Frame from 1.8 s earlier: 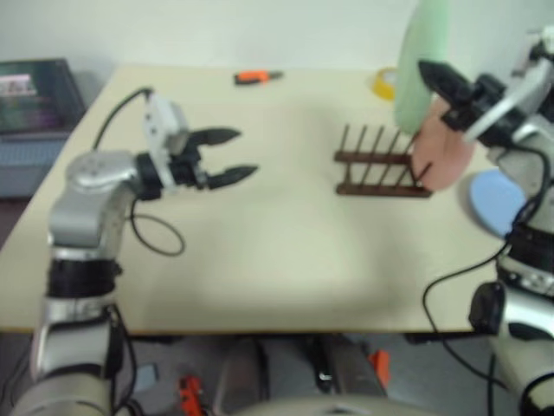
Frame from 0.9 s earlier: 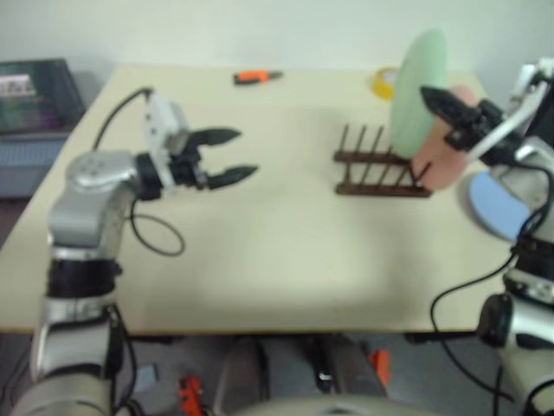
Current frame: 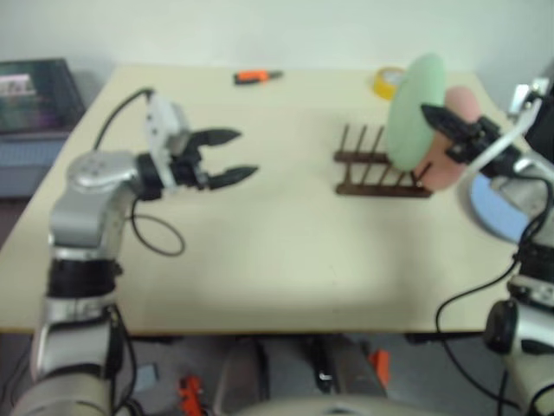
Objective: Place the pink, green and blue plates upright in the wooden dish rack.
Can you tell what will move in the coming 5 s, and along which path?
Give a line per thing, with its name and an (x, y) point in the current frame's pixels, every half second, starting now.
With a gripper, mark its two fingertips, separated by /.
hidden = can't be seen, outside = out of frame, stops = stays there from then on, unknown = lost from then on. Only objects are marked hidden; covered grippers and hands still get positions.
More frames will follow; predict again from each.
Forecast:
green plate: (415, 113) (410, 123) (407, 132) stops
blue plate: (515, 206) (515, 206) (515, 206) (515, 206) (515, 206) (515, 206) (515, 206) (515, 206) (515, 206) (514, 207) (524, 194)
left gripper: (242, 133)/(260, 167) (244, 136)/(261, 170) (245, 138)/(261, 172) (249, 136)/(265, 171) (254, 137)/(268, 172) (284, 153)/(296, 189) (315, 168)/(323, 205) (322, 176)/(328, 213) stops
right gripper: (421, 107)/(424, 105) (415, 109)/(418, 107) (413, 107)/(416, 106) (440, 142)/(456, 130) (466, 180)/(494, 161) (466, 200)/(495, 179) (466, 219)/(495, 197) (468, 228)/(498, 208) (472, 232)/(497, 217) (479, 229)/(493, 221) (493, 210)/(498, 207)

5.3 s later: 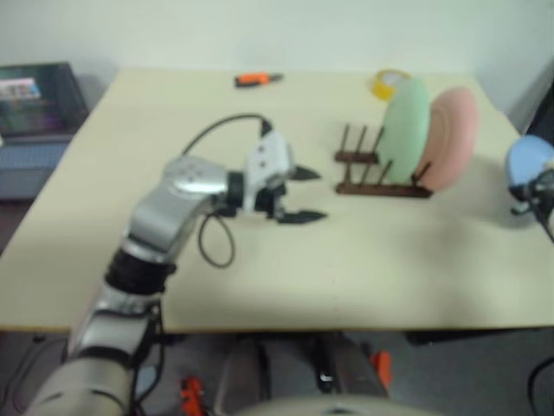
blue plate: (540, 174) hidden (474, 0) (413, 25) (379, 65) (370, 87) (366, 105) (366, 111) (368, 125) (367, 134) (367, 135)
left gripper: (322, 177)/(328, 215) (313, 170)/(321, 207) (303, 168)/(312, 205) (298, 165)/(308, 202) (294, 163)/(305, 199) (286, 161)/(299, 196) (279, 159)/(293, 193) stops
right gripper: (508, 189)/(512, 186) outside outside (435, 23)/(438, 22) (388, 60)/(391, 59) (374, 81)/(378, 79) (370, 97)/(373, 95) (369, 103)/(372, 101) (367, 108)/(371, 106) (364, 109)/(368, 107) (371, 112)/(385, 103)

